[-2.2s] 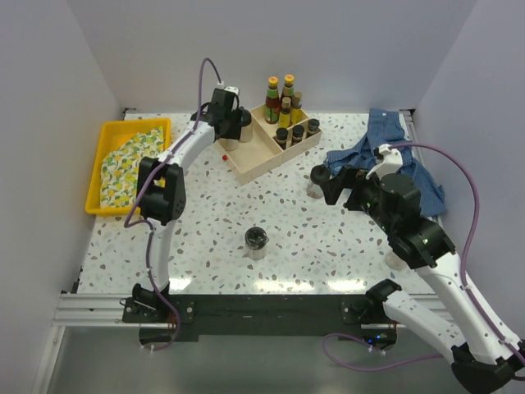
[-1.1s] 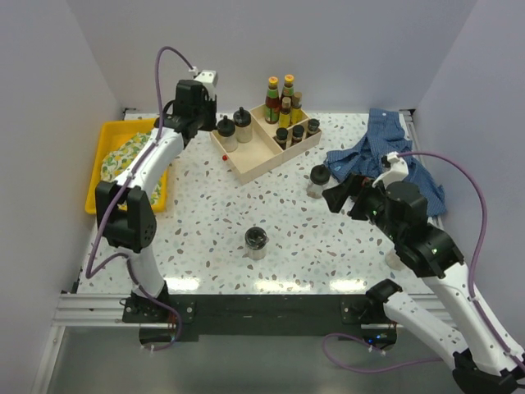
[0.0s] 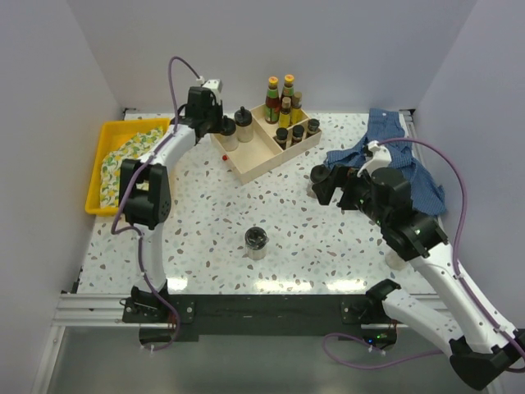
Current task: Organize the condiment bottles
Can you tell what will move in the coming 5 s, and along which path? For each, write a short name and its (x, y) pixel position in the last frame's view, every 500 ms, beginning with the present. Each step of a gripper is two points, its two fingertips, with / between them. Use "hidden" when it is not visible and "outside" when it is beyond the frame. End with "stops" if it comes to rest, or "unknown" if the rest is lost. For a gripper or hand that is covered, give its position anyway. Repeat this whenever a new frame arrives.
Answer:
glass jar with glossy dark lid: (256, 243) (256, 243) (256, 243) (257, 244) (259, 245) (259, 245) (260, 223) (257, 165) (249, 149) (242, 144) (237, 146)
robot's left gripper: (223, 125)/(223, 125) (195, 109)/(219, 108) (220, 192)/(246, 201) (230, 214)/(253, 230) (238, 222)/(261, 241) (248, 231)/(268, 251) (250, 233)/(265, 246) (239, 143)/(259, 150) (242, 136)/(259, 142) (233, 140)/(250, 146) (224, 135)/(249, 144)
robot's right gripper: (314, 186)/(342, 187) (316, 195)/(344, 195) (321, 202)/(349, 202) (323, 205)/(351, 205) (325, 205)/(353, 205) (327, 207)/(356, 206) (327, 207)/(355, 207) (319, 210)/(345, 210) (314, 206)/(339, 204) stops

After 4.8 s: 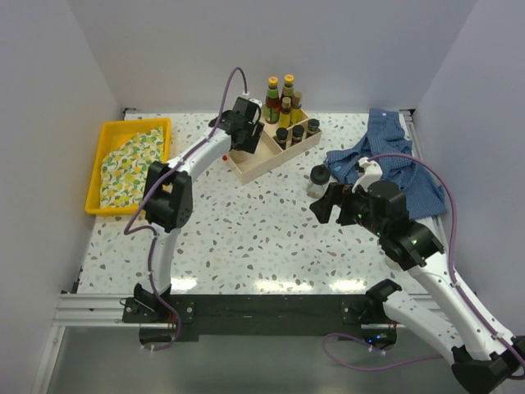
black-lidded jar of brown spice: (317, 181) (317, 181) (317, 181) (317, 181) (318, 181) (318, 181) (302, 170) (273, 147) (254, 138) stops
robot's left gripper: (229, 140)/(249, 147) (225, 124)/(251, 133) (289, 143)/(312, 160) (304, 169)/(322, 184) (311, 169)/(328, 186) (317, 166)/(329, 180) (303, 165)/(317, 178) (255, 123)/(272, 133) (249, 127)/(264, 136) (249, 123)/(263, 133) (245, 123)/(265, 137)
robot's right gripper: (311, 205)/(337, 203) (314, 202)/(340, 200) (322, 205)/(346, 202) (330, 203)/(355, 200) (331, 202)/(357, 199) (329, 202)/(356, 199) (330, 202)/(357, 200) (329, 203)/(356, 201) (328, 200)/(355, 199) stops

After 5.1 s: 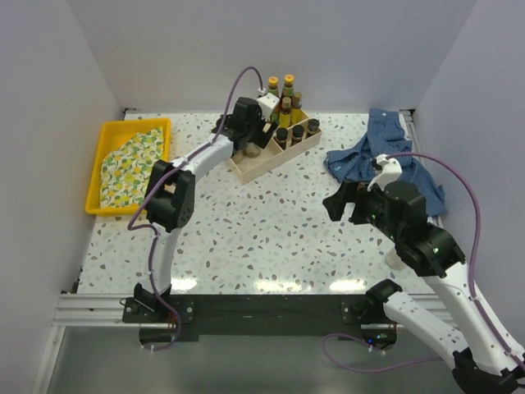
black-lidded jar of white powder: (402, 254) (402, 254) (402, 254) (402, 254) (402, 254) (402, 254) (391, 241) (348, 225) (287, 183) (259, 153) (253, 151)
robot's left gripper: (244, 122)/(266, 136) (255, 112)/(279, 129) (239, 172)/(262, 191) (234, 178)/(257, 196) (228, 180)/(253, 196) (226, 178)/(252, 194) (221, 174)/(247, 189) (210, 169)/(239, 182) (180, 164)/(214, 169) (173, 163)/(207, 166) (172, 162)/(207, 165)
robot's right gripper: (325, 200)/(353, 198) (332, 207)/(361, 217) (360, 184)/(387, 206) (408, 209)/(426, 237) (407, 238)/(425, 263) (401, 242)/(415, 262) (396, 234)/(412, 251) (350, 218)/(370, 227) (279, 184)/(299, 182) (247, 147)/(266, 141) (242, 144)/(259, 136)

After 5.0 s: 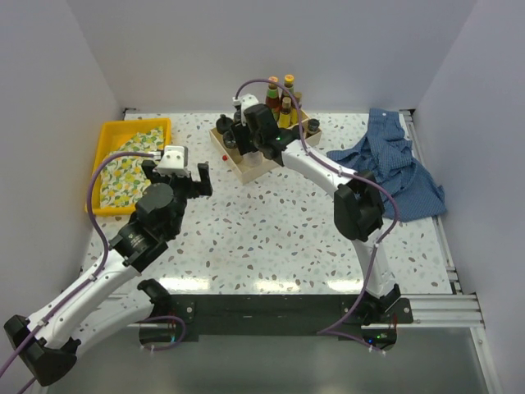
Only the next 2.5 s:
robot's left gripper: (172, 162)/(207, 165) (172, 162)/(207, 165) (172, 162)/(207, 165) (174, 162)/(209, 166) (210, 170)/(239, 182) (229, 189)/(251, 207)
robot's right gripper: (241, 143)/(258, 135) (244, 149)/(260, 141) (247, 154)/(263, 146) (251, 149)/(278, 140) (299, 181)/(328, 179) (316, 203)/(345, 203)

